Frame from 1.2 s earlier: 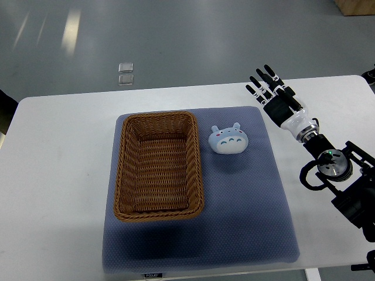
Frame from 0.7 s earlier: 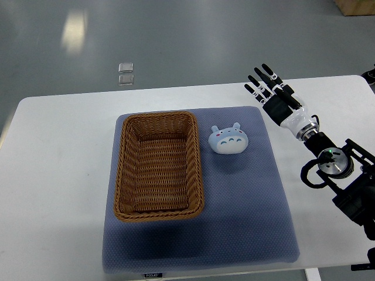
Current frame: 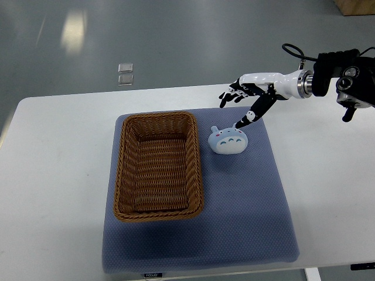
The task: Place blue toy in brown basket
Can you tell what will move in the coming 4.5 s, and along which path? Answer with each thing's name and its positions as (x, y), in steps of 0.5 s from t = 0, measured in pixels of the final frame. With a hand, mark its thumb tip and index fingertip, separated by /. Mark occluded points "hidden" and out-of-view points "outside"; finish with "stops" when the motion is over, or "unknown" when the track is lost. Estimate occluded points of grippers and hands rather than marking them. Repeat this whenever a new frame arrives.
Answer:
blue plush toy: (228, 140) (228, 140) (226, 142) (226, 145) (208, 138) (179, 125) (162, 125) (166, 142) (170, 148) (172, 145)
five-fingered robot hand: (237, 126)/(221, 107) (229, 140)/(213, 122) (227, 151)/(214, 134) (225, 154)/(215, 140) (205, 144)/(197, 132) (175, 128)/(166, 117) (157, 127)/(149, 115) (161, 144)/(154, 132) (158, 147)/(149, 132) (144, 139)/(132, 118)

